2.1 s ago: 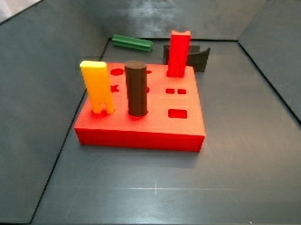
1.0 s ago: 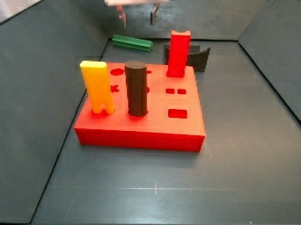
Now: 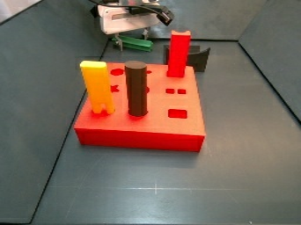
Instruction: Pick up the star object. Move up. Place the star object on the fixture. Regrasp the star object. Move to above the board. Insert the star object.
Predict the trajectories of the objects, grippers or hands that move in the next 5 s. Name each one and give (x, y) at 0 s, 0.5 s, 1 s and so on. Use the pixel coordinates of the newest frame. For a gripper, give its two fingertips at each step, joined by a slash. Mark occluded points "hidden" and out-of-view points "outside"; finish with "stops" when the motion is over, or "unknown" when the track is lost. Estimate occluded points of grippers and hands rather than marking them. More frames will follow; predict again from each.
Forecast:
green star peg: (132, 43) (132, 44) (131, 40) (131, 34) (132, 25) (134, 11) (136, 0) hidden (160, 2) (176, 2) (192, 2)
red board with shaped holes: (141, 105) (141, 105) (139, 116) (136, 131) (135, 140) stops
yellow two-pronged peg: (98, 87) (98, 87) (91, 101) (82, 119) (76, 130) stops
brown oval peg: (136, 88) (136, 88) (134, 102) (130, 120) (128, 130) stops
red arch peg: (178, 54) (178, 54) (177, 61) (176, 71) (175, 76) stops
gripper: (143, 46)/(123, 51) (137, 48)/(128, 50) (137, 48)/(128, 50) (137, 42)/(127, 44) (137, 30)/(127, 32) (136, 13)/(126, 15) outside outside/(138, 0) (169, 3)/(156, 4) (185, 6)/(171, 7) (200, 6)/(185, 8)

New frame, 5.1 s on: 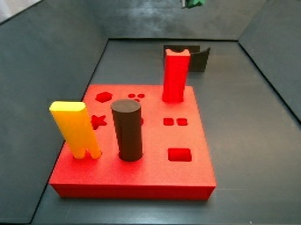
green star peg: (195, 2) (189, 4) (190, 13) (190, 32) (188, 43) (186, 46) stops
gripper: (201, 6)/(186, 8) (200, 6)/(185, 7) (198, 15)/(184, 15) (195, 43)/(182, 42) (195, 52)/(183, 52) (204, 50)/(176, 49) (209, 27)/(179, 26) (216, 9)/(183, 7) outside outside outside

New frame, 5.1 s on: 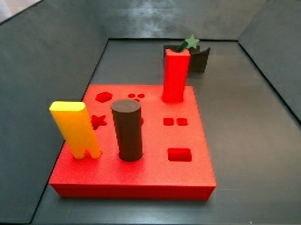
gripper: outside outside outside outside outside outside outside outside outside outside (207, 22)/(175, 21)

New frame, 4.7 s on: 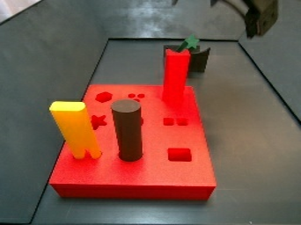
green star peg: (185, 47) (185, 48) (184, 48) (185, 40) (187, 21) (187, 3) hidden hidden (160, 2) (148, 4) (145, 6)
gripper: (209, 7)/(175, 6) (206, 30)/(175, 30) (204, 48)/(174, 49) (195, 41)/(182, 41) (197, 19)/(183, 19) outside outside outside outside outside outside

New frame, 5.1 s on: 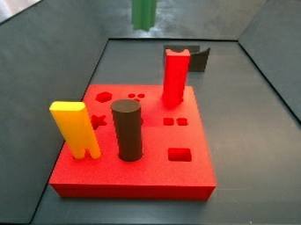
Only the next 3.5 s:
green star peg: (144, 7) (131, 24) (117, 41) (105, 62) (95, 77) (90, 82) (88, 88) (91, 100)
gripper: outside outside (128, 30)/(102, 24) (119, 58)/(97, 51) (107, 70)/(86, 62) (97, 76)/(77, 68) (101, 80)/(83, 71) (99, 100)/(82, 92)

